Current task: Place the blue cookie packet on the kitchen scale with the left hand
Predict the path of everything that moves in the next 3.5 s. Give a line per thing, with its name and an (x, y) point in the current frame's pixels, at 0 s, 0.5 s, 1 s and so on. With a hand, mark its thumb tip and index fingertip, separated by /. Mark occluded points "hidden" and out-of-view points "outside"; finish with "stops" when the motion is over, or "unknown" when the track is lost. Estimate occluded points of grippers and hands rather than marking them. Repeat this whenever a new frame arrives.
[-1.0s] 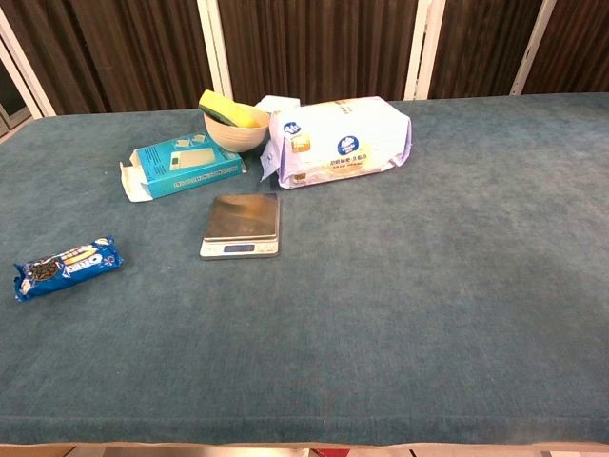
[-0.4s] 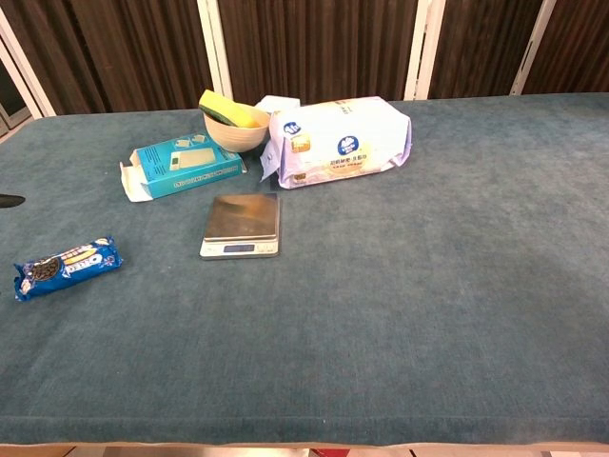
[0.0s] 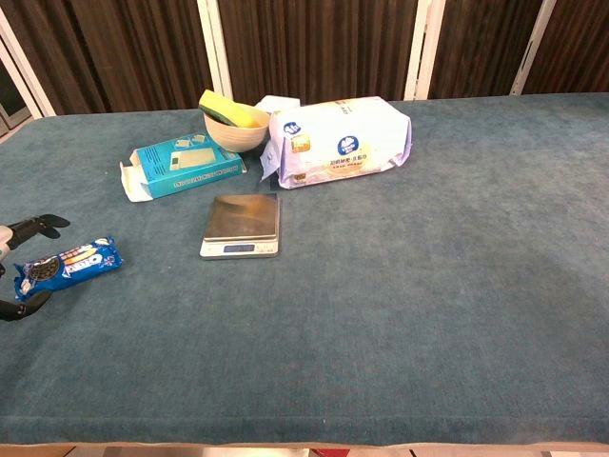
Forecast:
blue Oreo cookie packet: (68, 268) (71, 260) (130, 195) (215, 196) (241, 204) stops
left robot hand: (50, 292)/(60, 236) (60, 279)/(57, 256) (121, 217)/(114, 195) (204, 216)/(194, 195) (227, 214)/(226, 180) (231, 199)/(226, 153) (150, 205)/(155, 139) outside

